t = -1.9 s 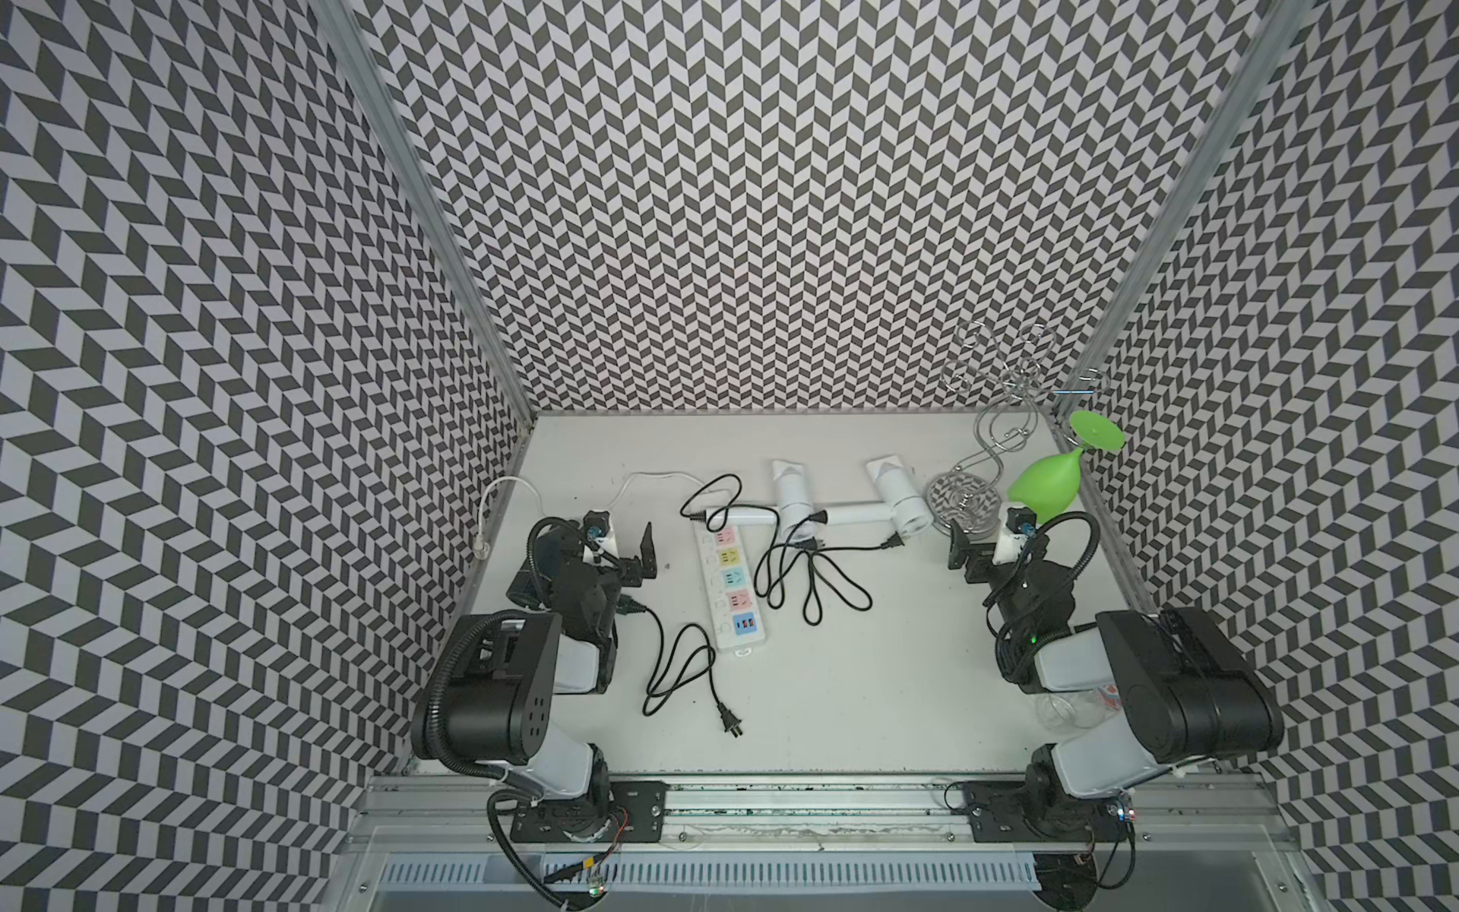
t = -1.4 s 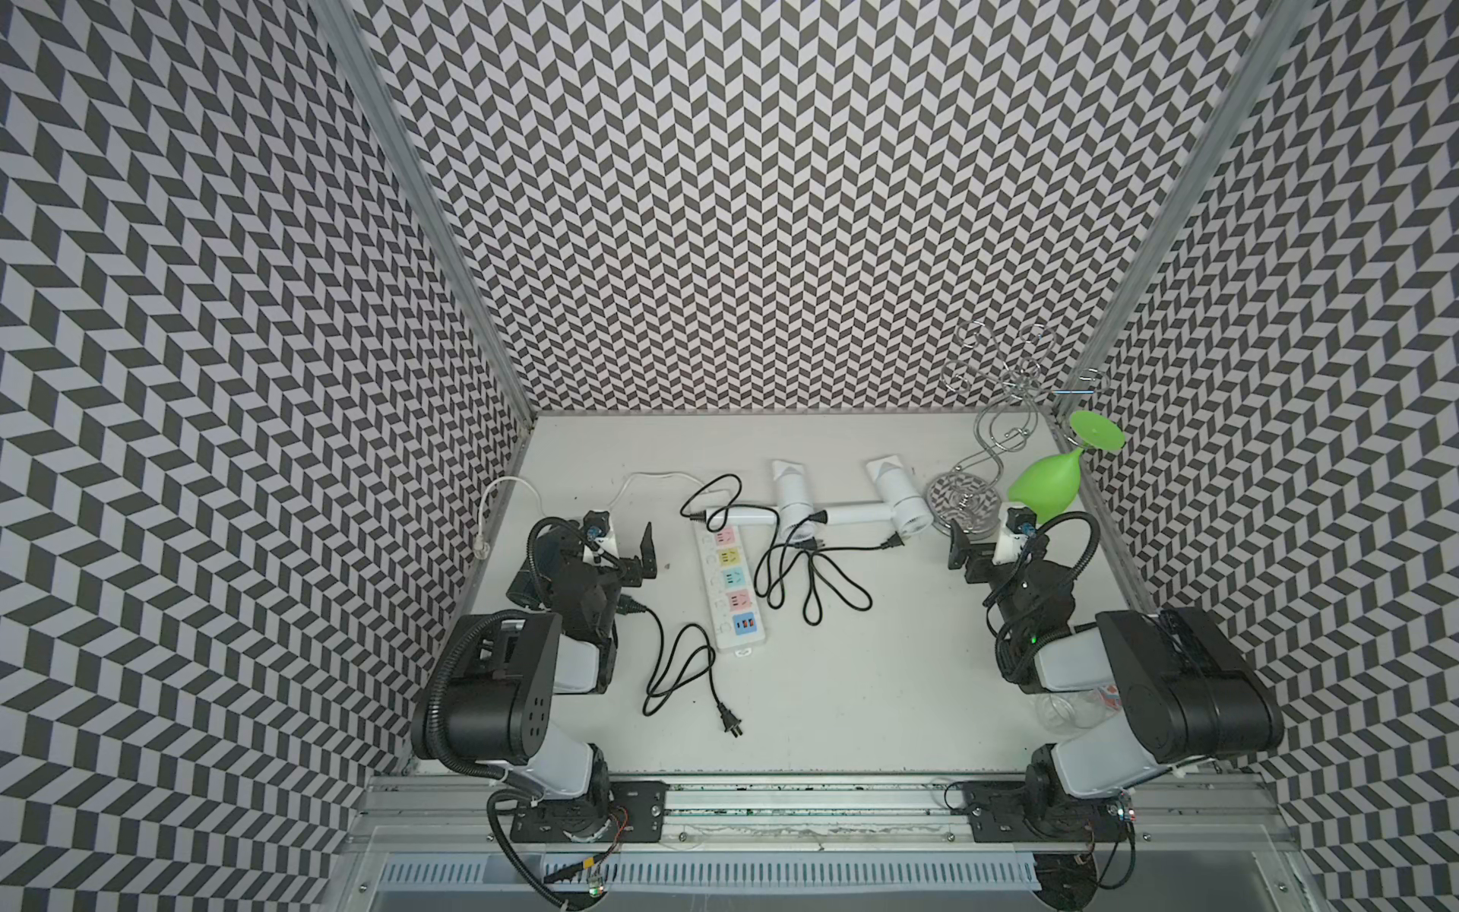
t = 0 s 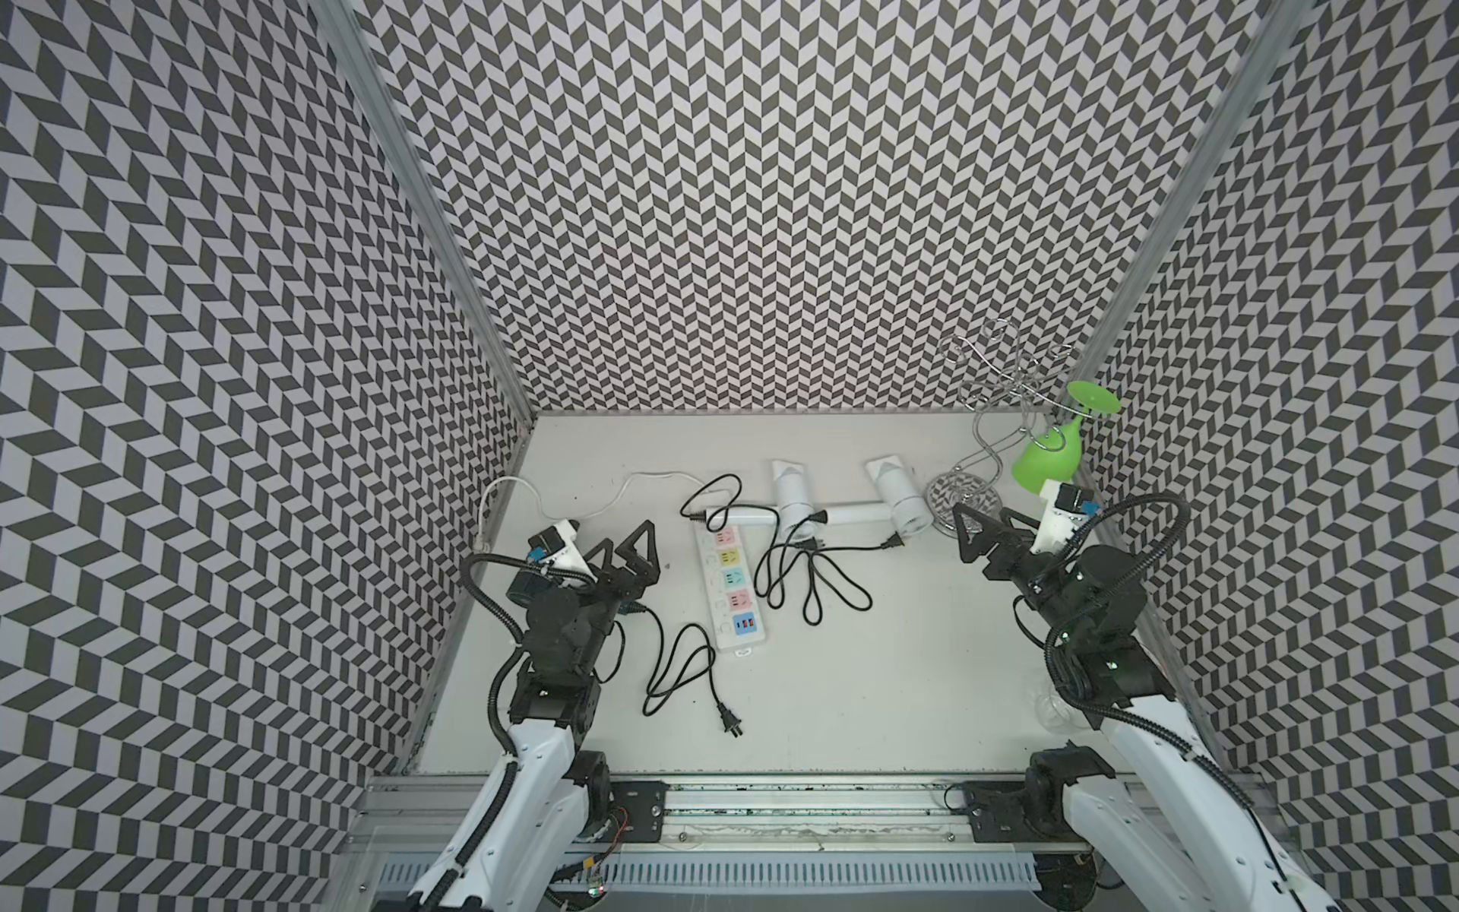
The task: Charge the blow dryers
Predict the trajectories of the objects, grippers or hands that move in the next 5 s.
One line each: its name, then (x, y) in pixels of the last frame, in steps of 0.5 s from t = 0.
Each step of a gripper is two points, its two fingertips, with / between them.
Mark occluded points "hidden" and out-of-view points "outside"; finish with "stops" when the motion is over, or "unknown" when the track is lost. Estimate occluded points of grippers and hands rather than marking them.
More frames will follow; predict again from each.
black plug of dark blow dryer: (729, 720) (729, 720) (729, 720) (728, 722) (727, 727) (728, 730) (726, 731) (724, 727) (724, 719) (720, 692) (707, 653)
robot's left gripper: (611, 539)/(650, 523) (649, 549)/(683, 529) (692, 601)/(733, 582) (687, 658)/(724, 640) (703, 682)/(730, 670) (694, 649)/(737, 628) (689, 690)/(728, 670) (697, 698)/(729, 682) (697, 691)/(717, 681) (695, 671)/(697, 670) (685, 605)/(688, 604)
robot's right gripper: (957, 505)/(1001, 511) (922, 520)/(959, 525) (881, 544)/(919, 540) (877, 560)/(917, 558) (877, 560)/(917, 558) (876, 560)/(917, 558) (875, 561)/(916, 559) (874, 562)/(914, 560) (874, 562)/(914, 560) (872, 563)/(911, 560) (816, 607)/(832, 594)

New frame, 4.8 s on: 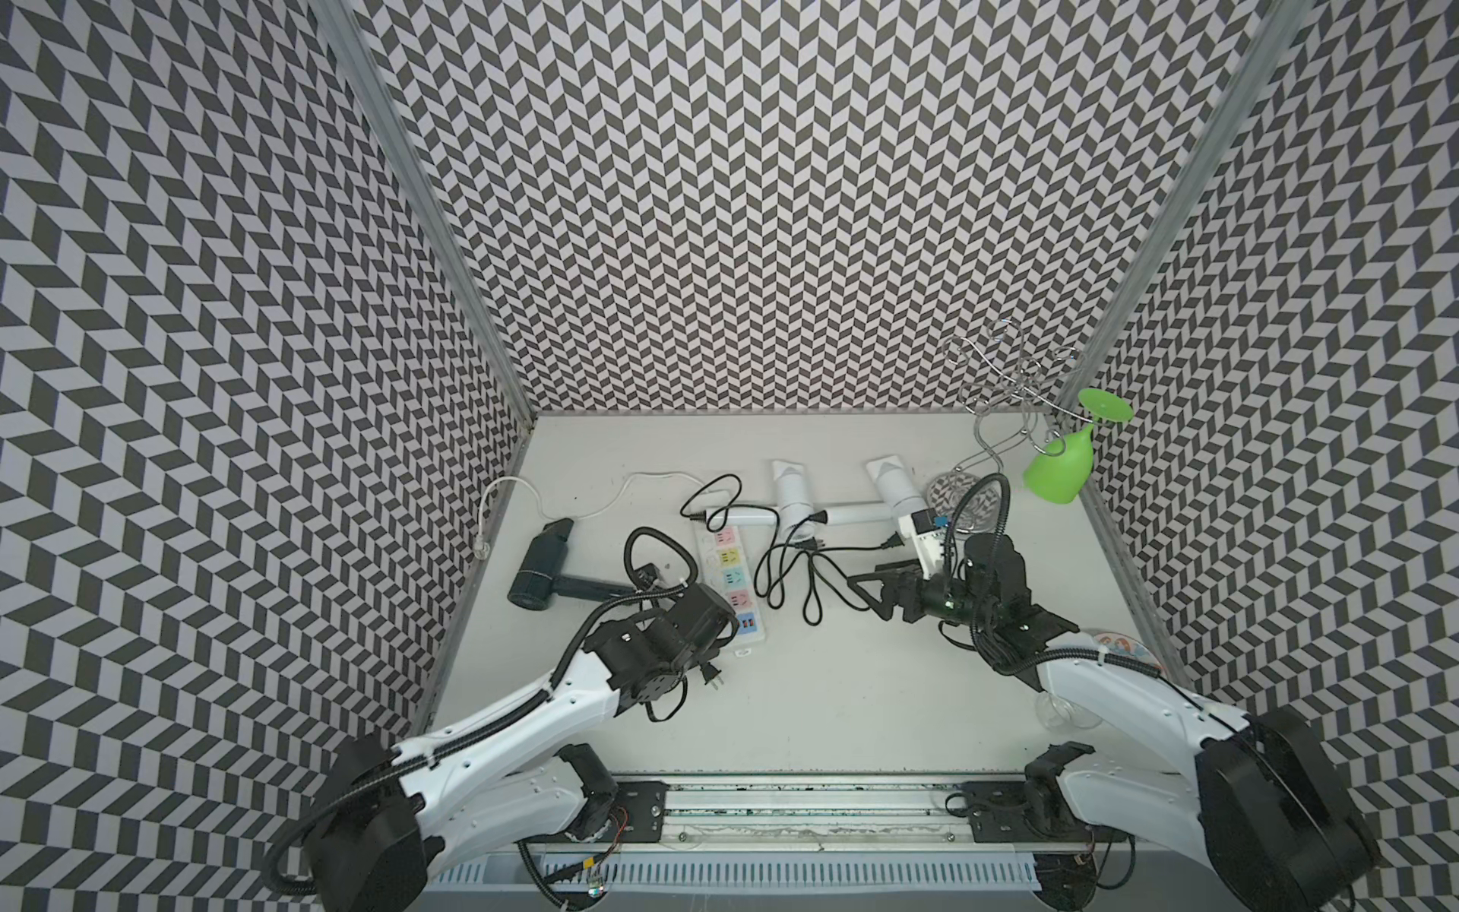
black plug of dark blow dryer: (709, 670) (704, 627) (699, 616) (695, 606) (695, 606) (709, 611) (723, 618) (727, 619) (731, 620) (736, 625) (736, 634)
robot's left gripper: (687, 635)/(689, 634) (683, 584)/(685, 583) (698, 581)/(700, 580) (701, 583)/(704, 582) (701, 583)/(704, 582) (673, 591)/(721, 583) (706, 605)/(737, 608) (702, 603)/(712, 593) (727, 627)/(734, 619) (735, 622)/(747, 616) (740, 635)/(746, 632)
robot's right gripper: (847, 582)/(874, 571) (773, 627)/(776, 610) (736, 635)/(735, 624) (724, 640)/(721, 632) (719, 637)/(719, 634) (723, 630)/(723, 627) (737, 616)/(735, 613) (754, 597)/(753, 594) (746, 620)/(744, 617) (745, 640)/(742, 637) (744, 642)/(741, 639)

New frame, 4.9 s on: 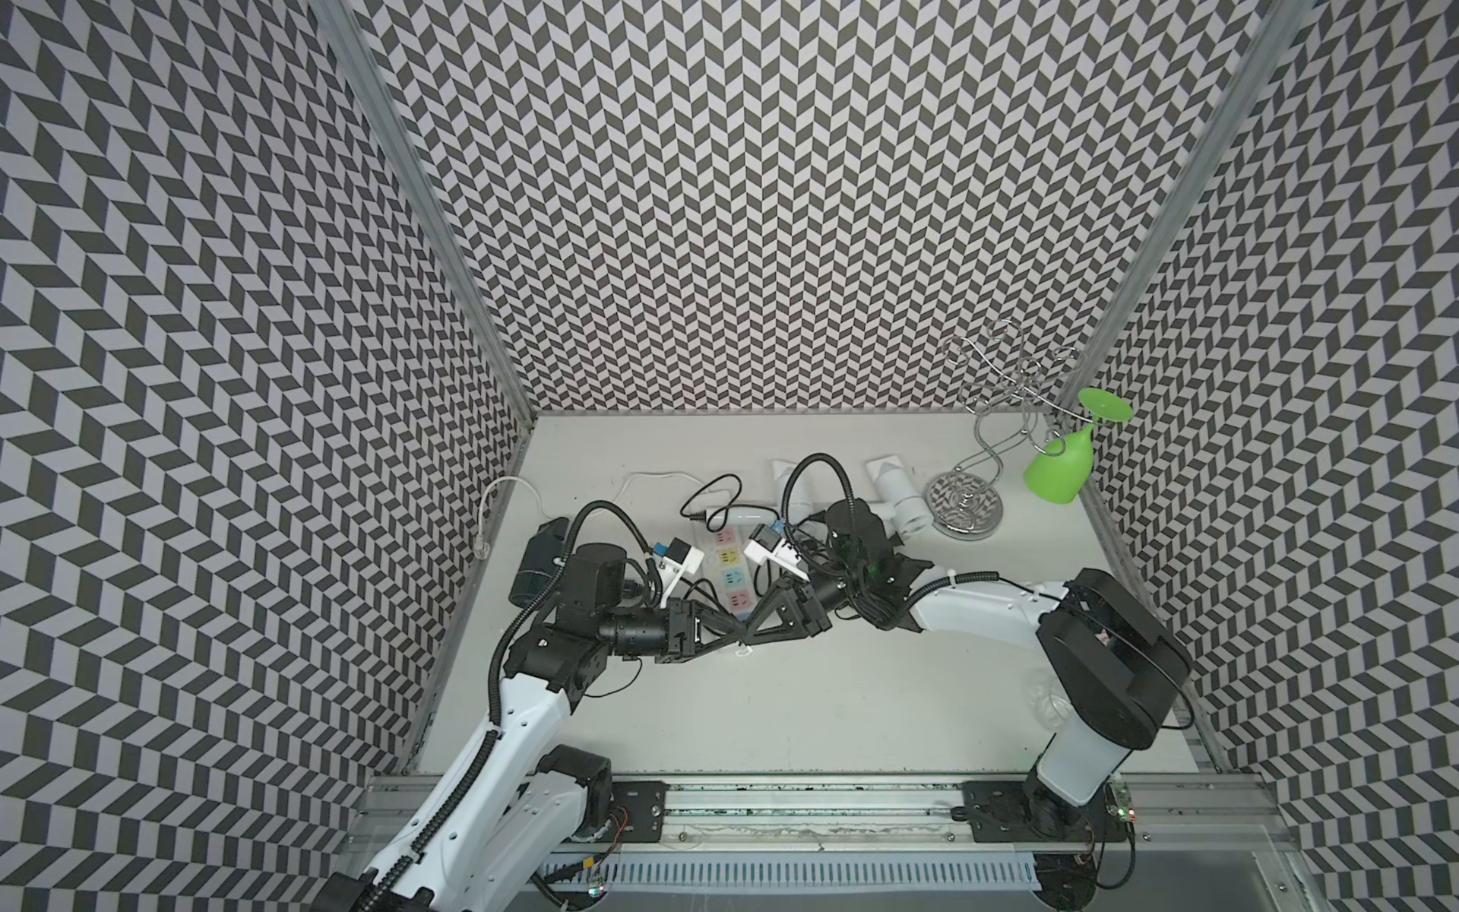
black plug of dark blow dryer: (736, 634) (736, 636) (736, 636) (681, 598) (674, 581) (700, 586) hidden hidden hidden hidden hidden
robot's left gripper: (739, 635)/(746, 631) (742, 635)/(745, 633) (741, 634)/(744, 633) (687, 597)/(692, 595) (661, 581)/(666, 578) (701, 565)/(707, 562) (719, 557)/(724, 554) stops
robot's right gripper: (744, 641)/(741, 638) (747, 645)/(744, 643) (747, 649)/(739, 643) (763, 600)/(781, 583) (816, 577)/(847, 566) (834, 569)/(870, 559) stops

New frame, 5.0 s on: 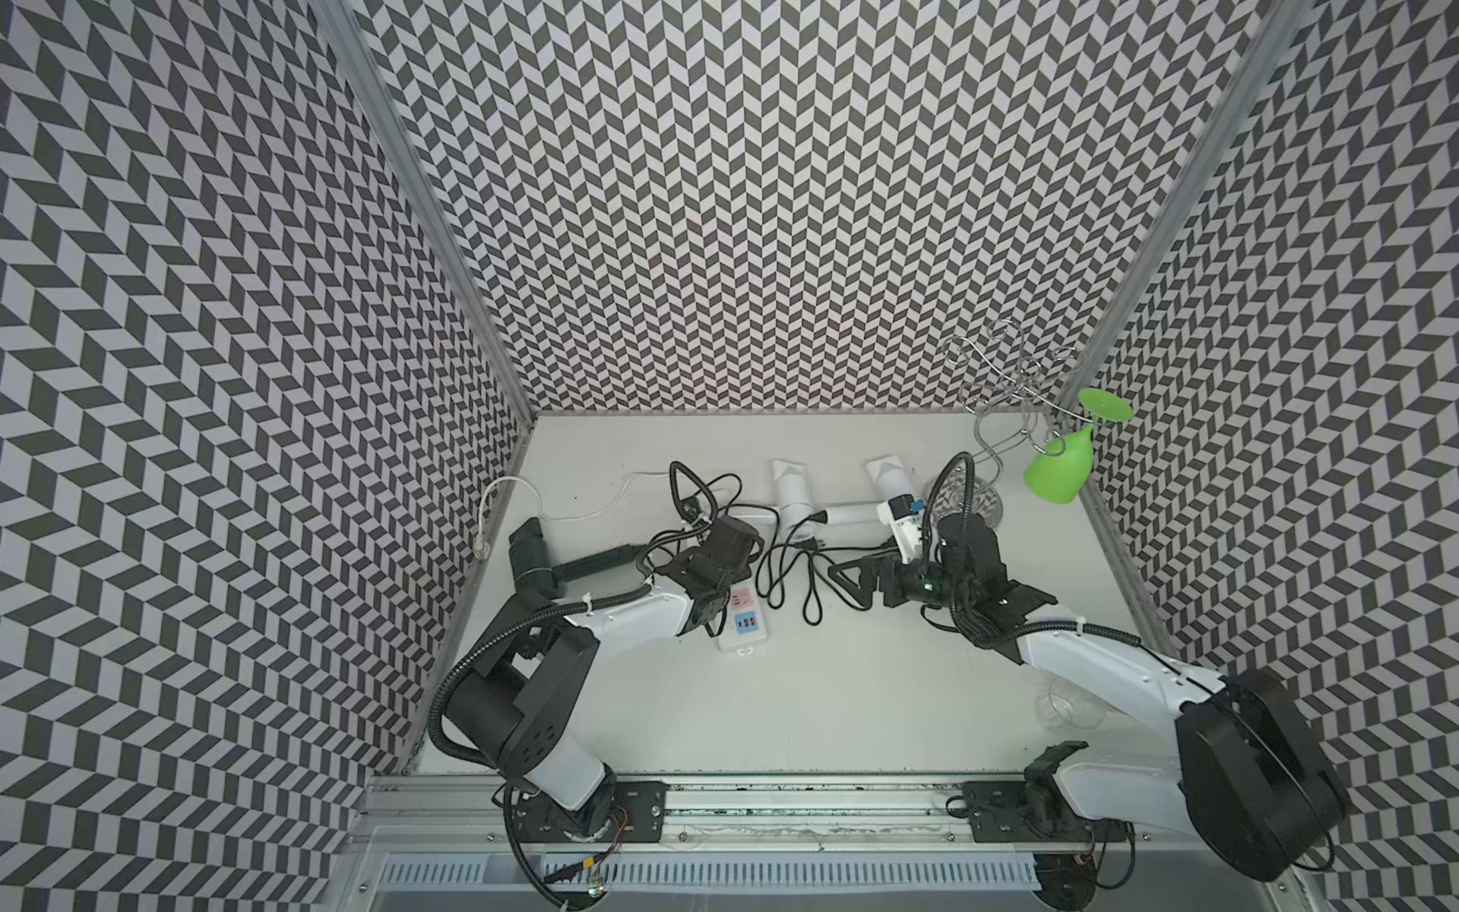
robot's right gripper: (830, 571)/(862, 561) (829, 572)/(862, 562) (829, 571)/(860, 561) (829, 572)/(860, 562) (826, 578)/(854, 569) (794, 630)/(801, 628) (761, 639)/(768, 637) (785, 616)/(792, 614) (831, 573)/(838, 572) stops

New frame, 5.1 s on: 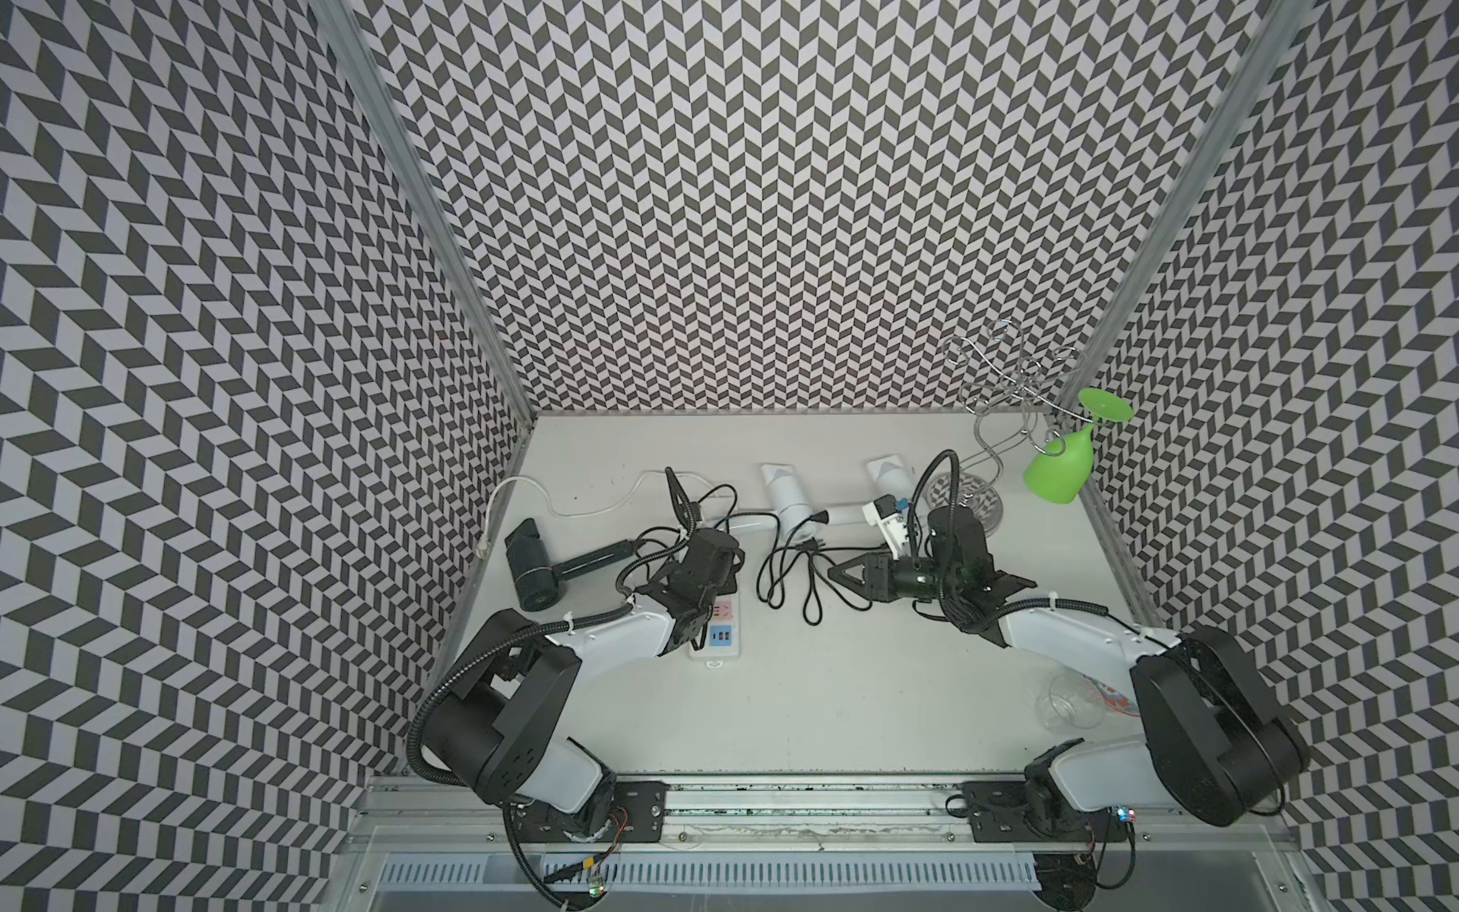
robot's left gripper: (706, 555)/(712, 555) (708, 555)/(714, 554) (709, 555)/(715, 554) (707, 559)/(713, 558) (713, 555)/(720, 554) (718, 559)/(724, 558) (720, 557)/(727, 556) (715, 565)/(743, 564) (698, 529)/(753, 523) (650, 537)/(708, 524) (627, 557)/(677, 534)
robot's right gripper: (828, 573)/(835, 572) (827, 575)/(834, 574) (827, 576)/(833, 575) (826, 576)/(832, 575) (825, 578)/(832, 577) (825, 578)/(832, 577) (826, 577)/(833, 576) (827, 577)/(836, 575) (829, 567)/(851, 564) (820, 538)/(849, 535) (756, 522)/(782, 516)

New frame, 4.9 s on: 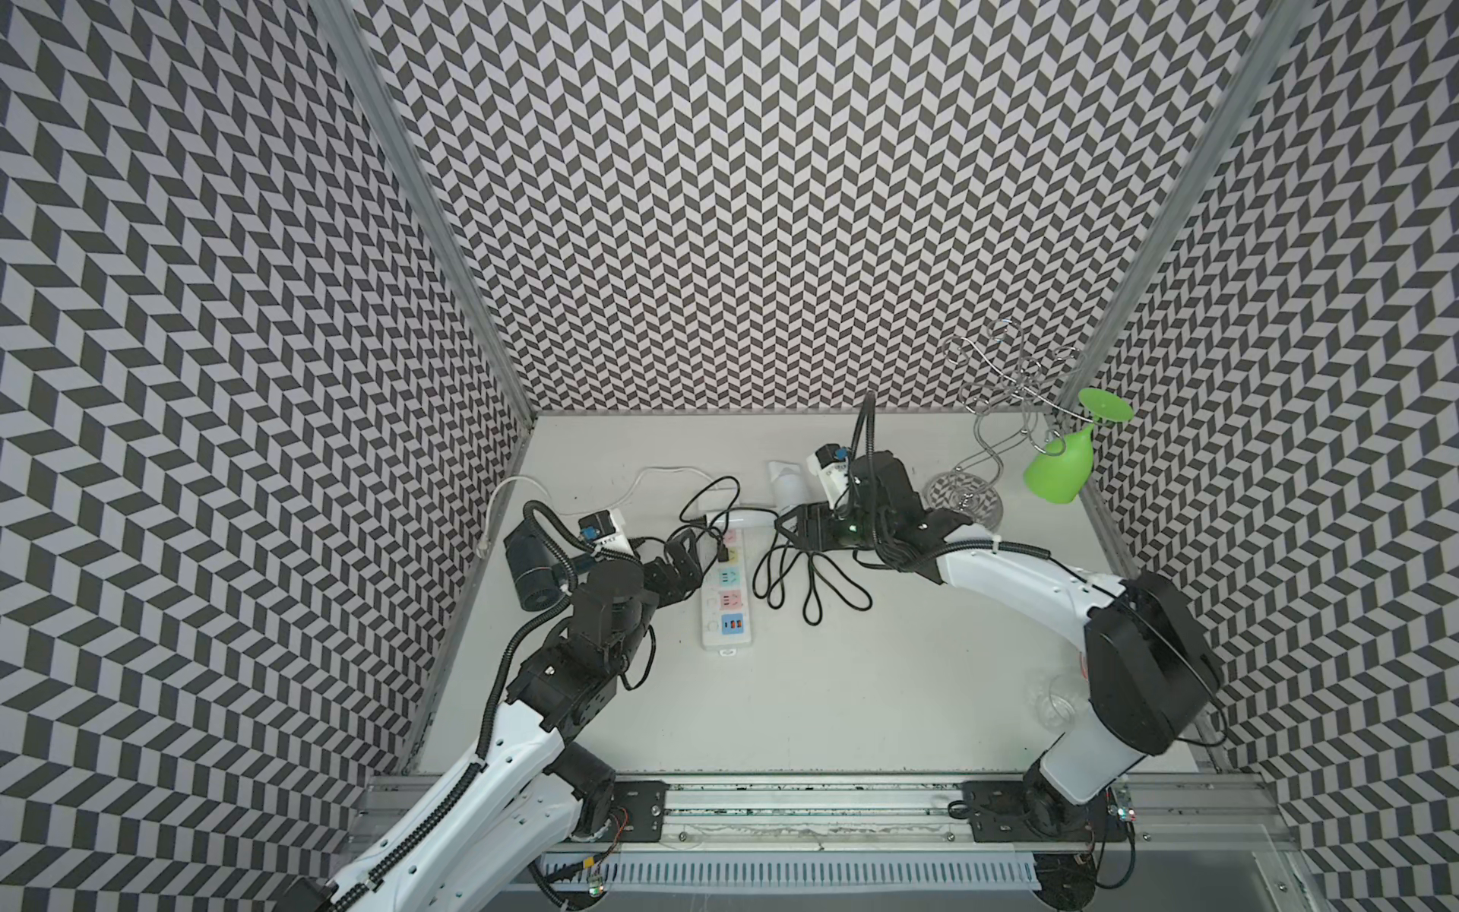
robot's right gripper: (775, 525)/(802, 519) (733, 529)/(756, 527) (726, 504)/(750, 505) (747, 492)/(773, 493) (744, 517)/(770, 514) (778, 572)/(806, 566) (807, 559)/(836, 556) (784, 524)/(803, 512) (780, 516)/(795, 505) (778, 527)/(796, 511) (785, 527)/(787, 525)

